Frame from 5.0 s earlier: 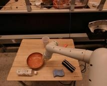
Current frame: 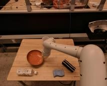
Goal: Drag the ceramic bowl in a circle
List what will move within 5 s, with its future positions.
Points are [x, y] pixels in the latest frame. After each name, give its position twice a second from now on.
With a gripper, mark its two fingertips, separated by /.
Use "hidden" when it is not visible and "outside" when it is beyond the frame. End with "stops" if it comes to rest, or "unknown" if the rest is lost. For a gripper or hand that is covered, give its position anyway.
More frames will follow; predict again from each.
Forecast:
robot's right gripper: [44, 60]/[43, 60] [44, 61]/[44, 61] [46, 61]/[45, 61] [45, 61]/[44, 60] [44, 60]/[44, 60] [46, 61]/[45, 61] [48, 62]/[43, 61] [50, 62]/[40, 60] [50, 61]/[40, 60] [47, 61]/[42, 60] [44, 60]/[44, 60]

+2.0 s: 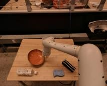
orange ceramic bowl: [36, 57] [37, 58] [37, 58] [37, 59] [36, 59] [36, 59] [36, 59] [42, 56] [45, 56] [42, 56] [39, 56]
robot's right gripper: [44, 60]/[44, 60] [46, 61]/[45, 61] [48, 62]/[43, 61] [50, 62]/[40, 60] [50, 61]/[40, 60] [47, 61]/[42, 60] [44, 60]/[44, 60] [50, 58]/[50, 58] [53, 60]/[53, 60] [48, 62]/[47, 62] [47, 56]/[46, 56]

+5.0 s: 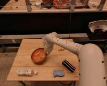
orange ceramic bowl: [39, 56] [45, 55] [47, 58] [41, 60] [38, 57] [43, 54] [48, 57] [45, 58] [40, 56] [38, 54] [47, 56]
robot's right gripper: [47, 56]/[46, 56] [53, 57]/[53, 56] [56, 61]/[55, 61] [49, 62]/[48, 62] [45, 57]/[44, 57] [50, 55]/[50, 55] [56, 59]/[56, 59] [52, 62]/[51, 61] [44, 56]/[43, 56] [46, 54]/[45, 54] [55, 58]/[55, 57]

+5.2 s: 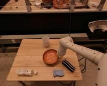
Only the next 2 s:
orange ceramic bowl: [50, 57] [45, 58] [39, 60] [36, 61] [40, 57]
robot's right gripper: [58, 60]/[58, 60] [58, 62]/[57, 61] [48, 63]/[47, 63] [43, 61]/[42, 61] [49, 58]/[48, 58]

